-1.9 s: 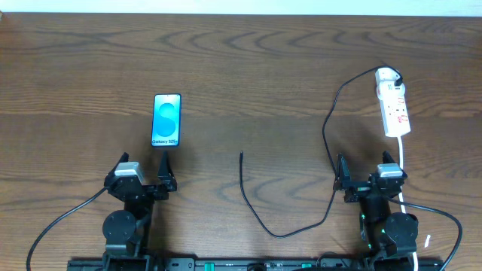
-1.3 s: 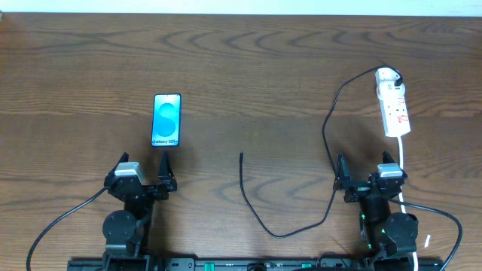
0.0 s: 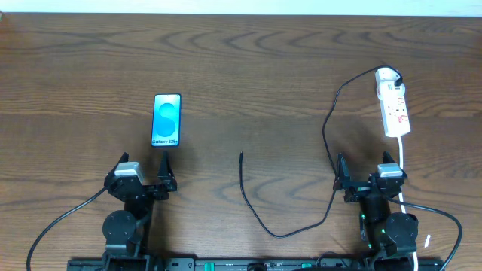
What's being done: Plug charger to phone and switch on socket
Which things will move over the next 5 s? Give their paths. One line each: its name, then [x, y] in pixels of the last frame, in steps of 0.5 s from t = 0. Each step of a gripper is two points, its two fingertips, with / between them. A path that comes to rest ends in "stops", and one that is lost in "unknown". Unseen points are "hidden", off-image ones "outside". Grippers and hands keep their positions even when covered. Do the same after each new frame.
robot's left gripper: [127, 155]/[165, 154] [124, 153]/[163, 152] [112, 130]/[157, 131] [114, 109]/[159, 109] [125, 116]/[166, 114] [131, 122]/[170, 120] [137, 126]/[174, 125] [147, 129]/[180, 127] [146, 121]/[180, 119] [144, 127]/[178, 126] [142, 124]/[176, 123]

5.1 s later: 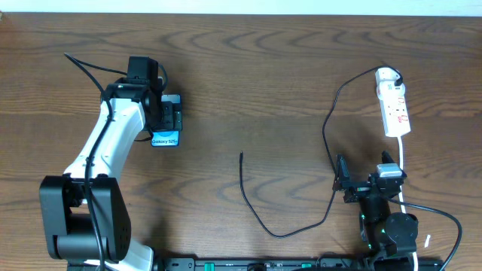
robot's left gripper: [142, 123]/[175, 122] [142, 120]/[176, 119] [146, 122]/[178, 121] [148, 120]/[180, 119] [149, 116]/[180, 116] [150, 118]/[181, 118] [150, 116]/[181, 115] [152, 121]/[183, 120] stops

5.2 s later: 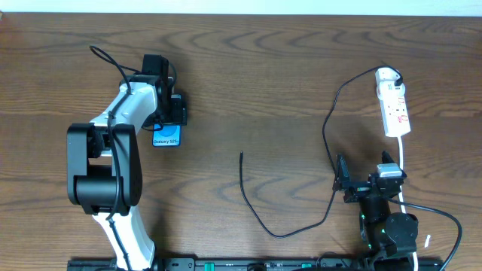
blue-screen smartphone: [167, 120] [167, 120] [167, 120] [167, 120] [167, 120] [167, 120] [168, 119] [173, 113] [177, 107] [207, 106] [227, 103]
robot's left gripper: [155, 121]/[181, 120] [156, 121]/[180, 120] [156, 121]/[180, 120] [156, 121]/[180, 120] [156, 121]/[180, 120] [156, 121]/[180, 120] [156, 120]/[179, 120] [153, 110]/[177, 109] [168, 108]/[192, 105] [204, 113]/[220, 97] [225, 113]/[231, 89]

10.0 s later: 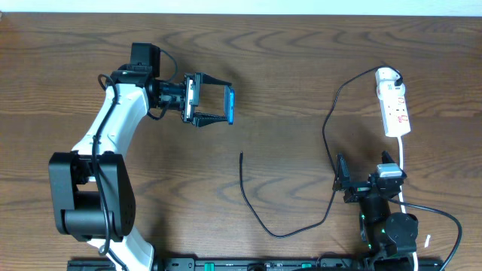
blue-screen smartphone: [230, 105] [230, 105] [229, 105] [228, 101] [229, 92] [230, 83] [233, 79] [235, 76] [238, 74] [254, 78] [261, 77]
robot's left gripper: [228, 115]/[231, 86] [228, 115]/[231, 86] [228, 115]/[231, 86] [225, 113]/[229, 85] [222, 98]/[227, 72] [229, 93]/[235, 68] [229, 80]/[232, 54] [224, 77]/[226, 50] [238, 82]/[243, 56] [252, 87]/[258, 62] [257, 85]/[264, 59]
robot's right gripper: [340, 155]/[381, 153] [340, 155]/[381, 153] [340, 155]/[381, 153] [341, 155]/[381, 153] [329, 160]/[366, 154] [325, 138]/[362, 127] [299, 98]/[327, 88] [285, 89]/[309, 81] [267, 93]/[291, 82] stops

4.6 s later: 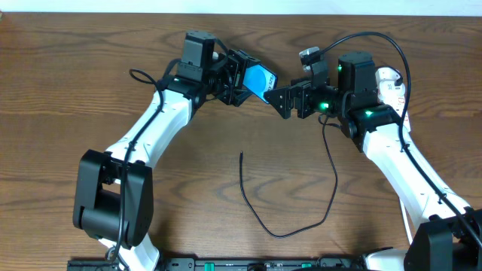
blue-screen smartphone: [257, 79] [262, 76] [278, 79] [284, 81] [286, 81] [287, 82] [288, 82] [289, 83] [289, 84] [290, 84] [313, 72]
robot's left gripper: [253, 88]/[260, 62] [259, 86]/[266, 60] [274, 90]/[282, 65] [282, 92]/[289, 66] [283, 92]/[289, 66] [284, 93]/[290, 66] [285, 94]/[291, 67] [285, 94]/[291, 67] [285, 94]/[291, 67] [285, 96]/[291, 63] [289, 73]/[296, 41]
robot's right gripper: [266, 94]/[290, 84] [267, 93]/[293, 83] [269, 91]/[295, 83] [270, 90]/[297, 83] [274, 89]/[297, 84] [275, 89]/[296, 84] [280, 88]/[292, 85] [285, 87]/[288, 86] [288, 86]/[288, 86] [288, 86]/[288, 86] [314, 76]/[314, 76]

